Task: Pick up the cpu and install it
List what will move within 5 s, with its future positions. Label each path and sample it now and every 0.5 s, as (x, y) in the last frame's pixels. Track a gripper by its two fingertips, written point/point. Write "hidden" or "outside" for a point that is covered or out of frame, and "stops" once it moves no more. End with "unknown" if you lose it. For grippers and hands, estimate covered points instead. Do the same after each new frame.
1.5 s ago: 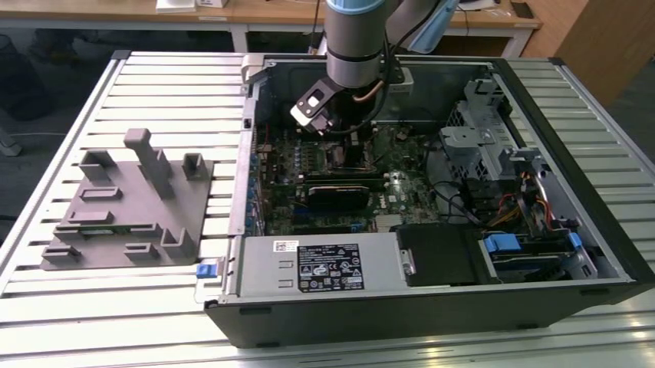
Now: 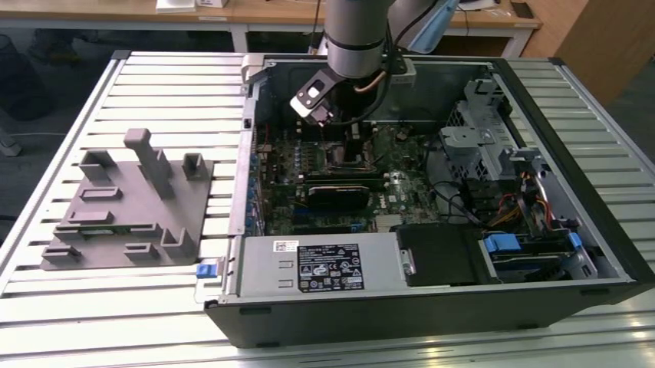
gripper: (350, 163)/(347, 144) (349, 158)/(347, 146) (349, 153)/(348, 149) (348, 150)/(348, 150) stops

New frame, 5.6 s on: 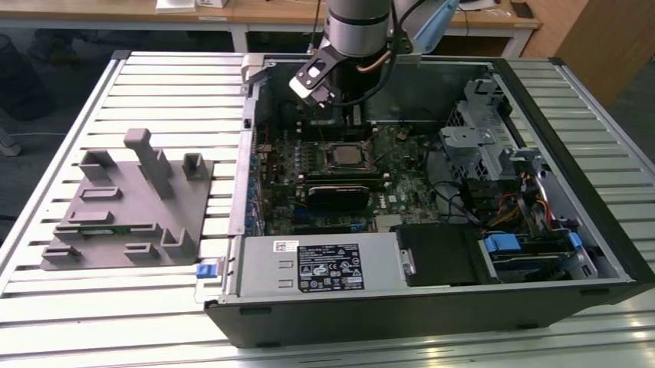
gripper: (350, 142)/(350, 142) (350, 138)/(350, 138) (350, 136)/(350, 136) (351, 138)/(351, 138) (351, 137)/(351, 137) (352, 131)/(352, 130) (356, 130)/(355, 130) (359, 130)/(359, 130) (360, 133)/(360, 132) (368, 133)/(368, 132) (371, 133)/(371, 133)

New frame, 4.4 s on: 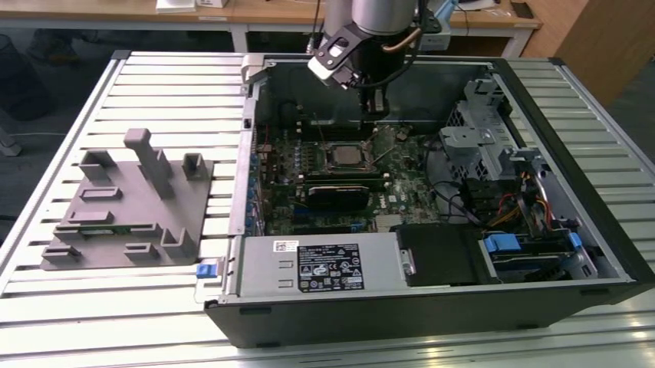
gripper: (367, 133)/(367, 132) (370, 133)/(370, 133) (371, 134)/(371, 134) (376, 136)/(376, 136) (381, 136)/(381, 136) (384, 135)/(384, 135) (386, 134)/(386, 133) (388, 133)/(388, 133) (389, 134)/(389, 134) (393, 134)/(392, 134) (397, 134)/(397, 134)

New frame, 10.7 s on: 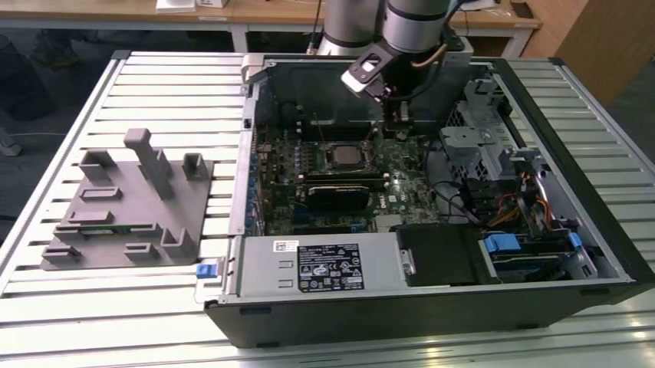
metal CPU socket lever: (376, 150) (374, 150) (373, 149) (372, 149) (370, 148) (369, 148) (368, 148) (365, 149) (363, 149) stops
CPU socket load plate: (368, 141) (368, 141) (367, 141) (366, 141) (365, 141) (354, 150) (348, 155) stops
gripper: (387, 139)/(387, 139) (385, 139)/(385, 139) (383, 139)/(383, 139) (381, 139)/(381, 139) (379, 140)/(378, 140) (376, 141)/(376, 141) (372, 142)/(372, 142) (365, 143)/(365, 143) (361, 144)/(361, 143) (358, 144)/(358, 144) (354, 145)/(354, 145)

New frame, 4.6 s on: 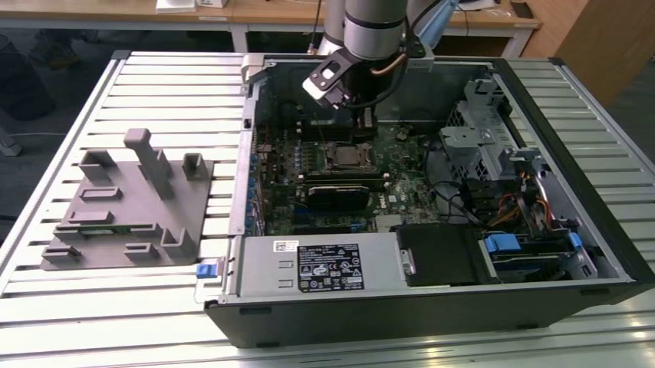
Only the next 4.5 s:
metal CPU socket lever: (361, 150) (359, 151) (357, 152) (356, 153) (355, 154) (354, 155) (353, 156) stops
gripper: (357, 145)/(357, 144) (353, 145)/(353, 145) (348, 146)/(348, 146) (345, 148)/(345, 148) (342, 150)/(342, 149) (340, 151)/(340, 151) (338, 153)/(338, 152) stops

